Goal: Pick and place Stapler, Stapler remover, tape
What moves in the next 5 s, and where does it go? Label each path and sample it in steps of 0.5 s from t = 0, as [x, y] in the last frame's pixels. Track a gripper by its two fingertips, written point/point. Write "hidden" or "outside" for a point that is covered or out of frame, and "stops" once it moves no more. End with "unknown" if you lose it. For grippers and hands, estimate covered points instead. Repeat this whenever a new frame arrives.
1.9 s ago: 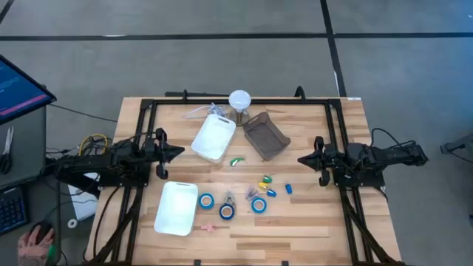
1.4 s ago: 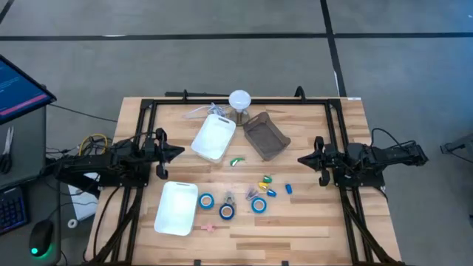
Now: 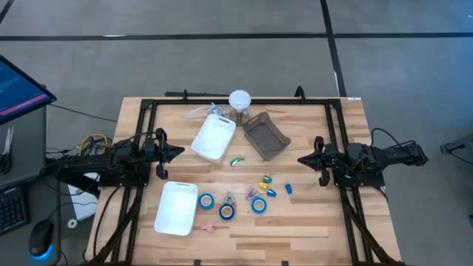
robot's left gripper: [185, 149]/[185, 149] [184, 148]/[184, 149] [182, 140]/[182, 140] [202, 141]/[202, 142] [210, 144]/[210, 144] [205, 141]/[206, 141] stops
robot's right gripper: [297, 160]/[297, 160] [297, 160]/[297, 160] [302, 145]/[302, 145] [301, 141]/[301, 141] [304, 145]/[304, 145] [303, 162]/[303, 162] [298, 184]/[298, 184] [293, 187]/[299, 183] [288, 190]/[297, 185] [288, 191]/[295, 187] [287, 192]/[294, 188]

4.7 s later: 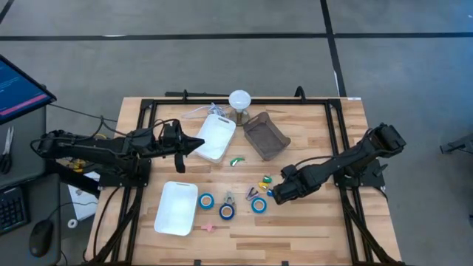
robot's right gripper: [287, 192]/[294, 189] [285, 192]/[292, 188] [283, 193]/[287, 191] [284, 188]/[287, 186] [280, 172]/[283, 171] [273, 146]/[276, 145] [269, 142]/[271, 141] [264, 139]/[266, 138] [264, 139]/[266, 137] [263, 139]/[268, 134] [264, 141]/[270, 135]

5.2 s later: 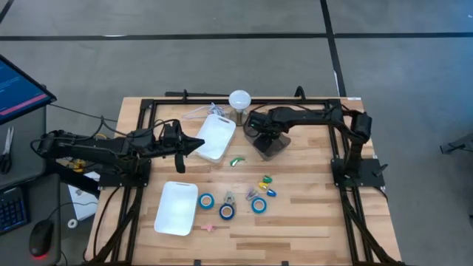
robot's right gripper: [267, 139]/[273, 133] [256, 138]/[260, 132] [256, 162]/[256, 158] [258, 166]/[258, 162] [265, 183]/[266, 182] [267, 197]/[270, 193] [262, 208]/[268, 202] [264, 206]/[269, 201] [261, 206]/[265, 201] [264, 202]/[268, 199] [267, 202]/[271, 198]

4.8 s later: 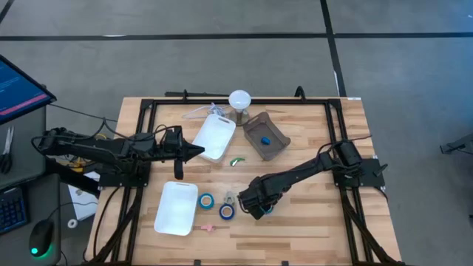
light blue tape roll: [266, 206] [266, 209] [266, 212] [267, 213] [267, 213] [267, 213] hidden hidden hidden hidden [223, 156]
robot's right gripper: [268, 203]/[272, 199] [267, 202]/[270, 198] [266, 206]/[269, 202] [267, 209]/[270, 204] [267, 210]/[269, 205] [267, 211]/[270, 204] [268, 214]/[271, 204] [270, 210]/[272, 206] [263, 202]/[264, 201] [234, 162]/[235, 161] [226, 152]/[226, 151]

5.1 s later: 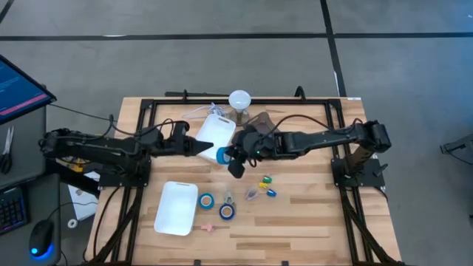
light blue tape roll: [223, 156] [219, 151] [219, 149] [220, 149] [216, 141] [212, 143] [210, 142] [209, 141] [208, 139] [209, 135] [218, 133]
robot's left gripper: [214, 145]/[213, 144] [214, 146]/[212, 145] [213, 144]/[212, 143] [213, 143]/[212, 142] [213, 143]/[211, 142] [213, 142]/[211, 140] [212, 141]/[211, 140] [212, 143]/[211, 143] [213, 140]/[213, 141] [214, 135]/[214, 136] [223, 136]/[223, 137]
robot's right gripper: [224, 151]/[225, 150] [219, 143]/[220, 142] [220, 144]/[220, 143] [219, 143]/[220, 141] [216, 136]/[216, 135] [213, 137]/[214, 136] [208, 135]/[209, 134] [208, 138]/[210, 135] [236, 137]/[239, 127] [259, 134]/[261, 128] [259, 133]/[261, 129]

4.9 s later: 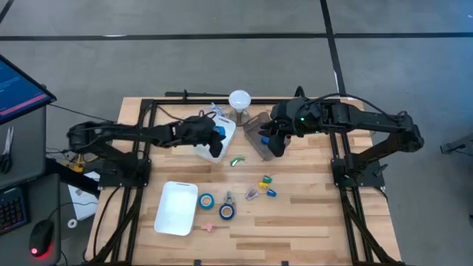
robot's left gripper: [224, 135]/[225, 136] [221, 139]/[222, 139] [221, 139]/[223, 141] [219, 136]/[223, 141] [220, 132]/[223, 137] [212, 135]/[212, 135] [210, 153]/[210, 153] [207, 155]/[207, 155] [203, 152]/[203, 152] stops
robot's right gripper: [259, 133]/[261, 129] [260, 131]/[262, 126] [260, 131]/[262, 127] [263, 130]/[265, 126] [265, 132]/[267, 127] [265, 139]/[266, 134] [270, 155]/[270, 151] [258, 174]/[258, 170] [256, 189]/[255, 186] [253, 192]/[251, 188] [253, 190]/[250, 183]

